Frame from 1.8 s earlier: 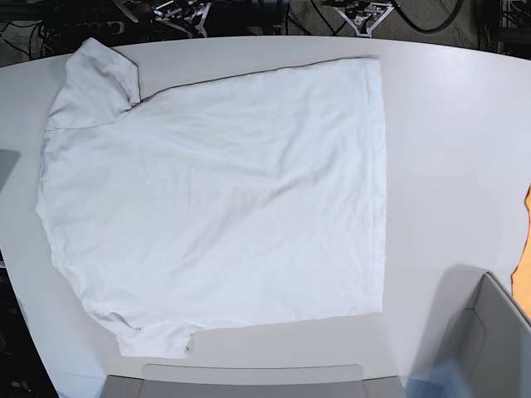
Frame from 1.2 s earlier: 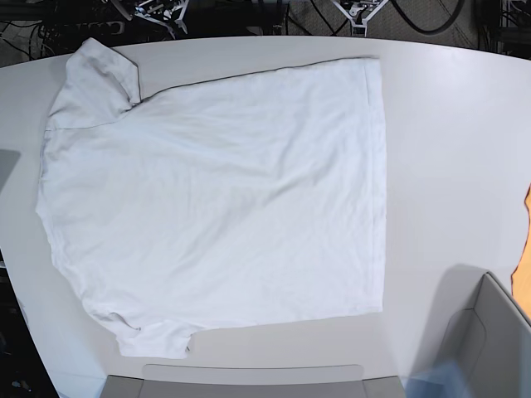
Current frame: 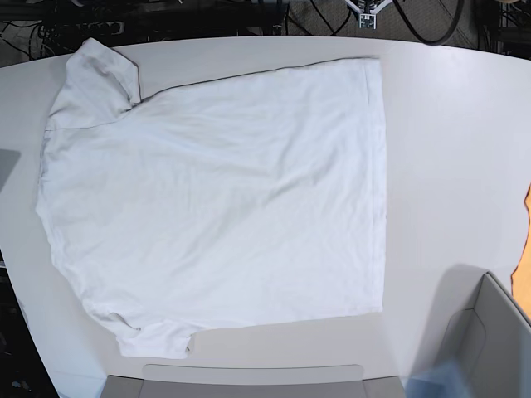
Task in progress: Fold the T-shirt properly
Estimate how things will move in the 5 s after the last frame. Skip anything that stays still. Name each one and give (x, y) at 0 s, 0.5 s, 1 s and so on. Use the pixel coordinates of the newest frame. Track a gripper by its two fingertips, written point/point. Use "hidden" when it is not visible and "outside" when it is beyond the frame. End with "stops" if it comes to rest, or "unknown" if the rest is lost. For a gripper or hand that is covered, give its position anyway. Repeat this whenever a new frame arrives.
robot's left gripper: (356, 0)/(355, 0) outside (403, 24)/(403, 24) (414, 109)/(413, 109) (388, 128)/(377, 127) (387, 123)/(376, 122) (387, 129)/(376, 128) (395, 102)/(382, 106) (383, 73)/(373, 77) (359, 61)/(350, 65) (355, 69)/(354, 69)
robot's right gripper: outside outside (140, 13)/(140, 13) (127, 76)/(127, 76) (121, 99)/(105, 99) (66, 83)/(54, 76) (72, 71)/(62, 64) (82, 83)/(73, 76) (84, 84)/(74, 77) (86, 87)/(76, 80) (84, 92)/(83, 91)

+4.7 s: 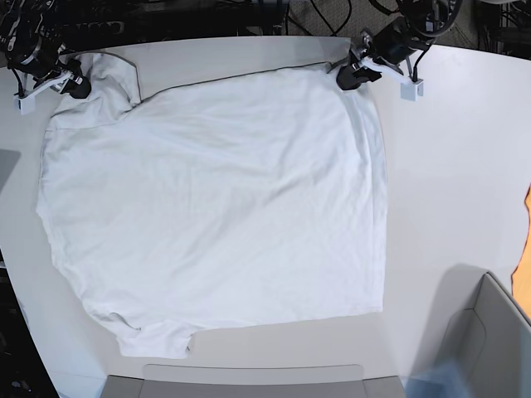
white T-shirt: (214, 202) (220, 209) (226, 216) (230, 223) (232, 230) (236, 235) (237, 237) (237, 237) stops
robot's left gripper: (342, 60)/(335, 63) (384, 68)/(383, 69) (389, 106)/(387, 107) (391, 144)/(390, 145) (396, 182)/(396, 183) (399, 207)/(398, 207) (400, 204)/(394, 208) (402, 205)/(398, 206) (369, 171)/(368, 171) (394, 156)/(394, 156) (411, 193)/(411, 193)
robot's right gripper: (86, 89)/(78, 84) (74, 99)/(73, 99) (60, 111)/(59, 111) (71, 156)/(69, 155) (88, 187)/(87, 187) (93, 228)/(92, 228) (103, 232)/(96, 231) (96, 237)/(75, 237) (103, 184)/(99, 183) (72, 181)/(66, 181) (61, 227)/(54, 226)

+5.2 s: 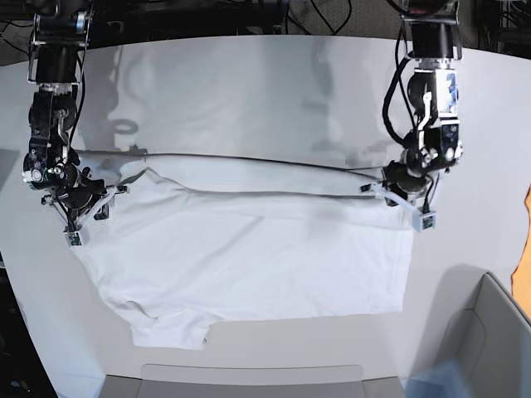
white T-shirt: (236, 240) (244, 206) (253, 171) (262, 137) (262, 137) (261, 134) (259, 129) (261, 129) (265, 129) stops
robot's left gripper: (375, 197)/(375, 197) (355, 176)/(354, 176) (372, 111)/(371, 111) (395, 65)/(395, 65) (391, 126)/(390, 126) (390, 125)/(389, 125) (387, 130)/(387, 130) (382, 129)/(382, 129) (379, 134)/(379, 134) (440, 202)/(425, 207) (450, 189)/(438, 194)
robot's right gripper: (98, 213)/(98, 213) (104, 193)/(104, 193) (111, 133)/(111, 133) (87, 125)/(87, 125) (111, 194)/(111, 194) (121, 148)/(121, 148) (99, 236)/(82, 237) (145, 238)/(126, 237) (164, 238)/(146, 237) (164, 234)/(146, 233) (160, 234)/(142, 233)

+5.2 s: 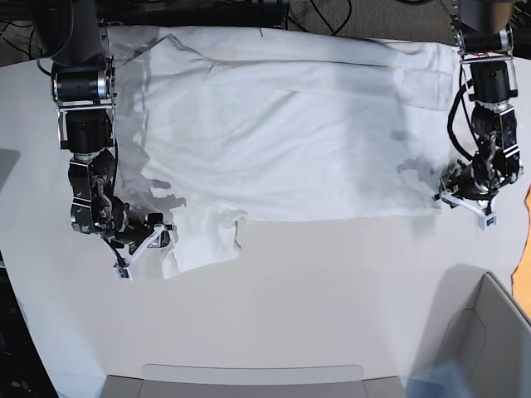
white T-shirt: (268, 129) (266, 129) (266, 130) (270, 147) (270, 139) (265, 128) (260, 112) (257, 108) stops
robot's left gripper: (445, 185)/(432, 189) (424, 190)/(411, 193) (415, 202)/(413, 203) (435, 215)/(433, 216) (431, 195)/(430, 195) (430, 177)/(428, 177) (441, 157)/(439, 158) (441, 136)/(439, 136) (448, 117)/(446, 117) (449, 111)/(444, 111) (455, 102)/(441, 103)
robot's right gripper: (159, 234)/(141, 233) (160, 234)/(142, 233) (159, 251)/(158, 251) (160, 275)/(159, 275) (147, 246)/(147, 247) (136, 210)/(135, 210) (119, 182)/(118, 182) (112, 145)/(111, 145) (100, 117)/(100, 117) (100, 97)/(100, 98) (109, 107)/(94, 109)

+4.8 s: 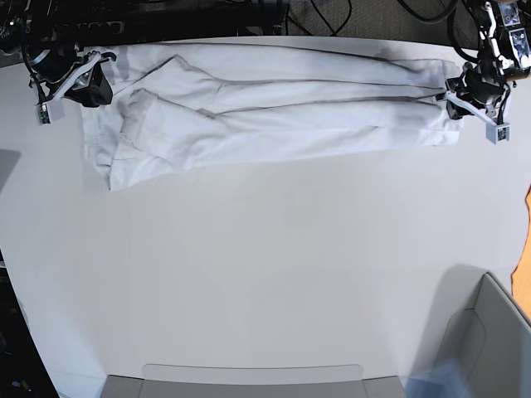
white T-shirt: (255, 107) (251, 111) (250, 114) (251, 116) (262, 115) (276, 114) stops
robot's left gripper: (453, 104)/(439, 105) (447, 106)/(435, 108) (407, 112)/(397, 114) (415, 115)/(412, 116) (468, 113)/(466, 114) (471, 120)/(469, 121) (471, 108)/(462, 114) (465, 111)/(455, 115) (473, 126)/(463, 129) (487, 118)/(475, 122) (473, 112)/(462, 114)
robot's right gripper: (104, 101)/(94, 103) (119, 106)/(104, 109) (114, 111)/(98, 115) (113, 115)/(97, 118) (113, 119)/(97, 122) stops

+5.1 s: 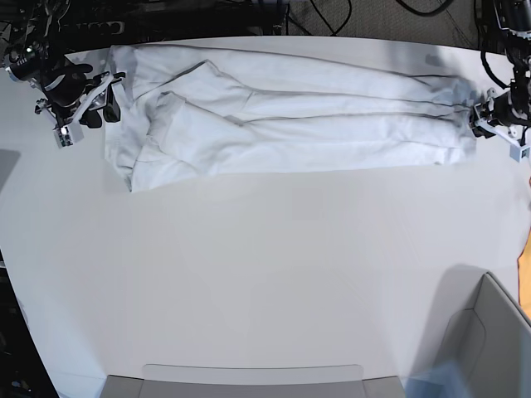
white T-shirt: (276, 114) (277, 112) (279, 111) (279, 111) (279, 111) (279, 111) (278, 111) (274, 112) (277, 112) (295, 110) (285, 112)
robot's left gripper: (471, 109)/(460, 111) (429, 99)/(429, 99) (489, 92)/(489, 92) (497, 112)/(488, 113) (491, 122)/(483, 123) (488, 122)/(476, 124) (476, 99)/(464, 102) (438, 92)/(425, 90) (454, 97)/(451, 97) (494, 101)/(491, 101) (471, 116)/(467, 116)

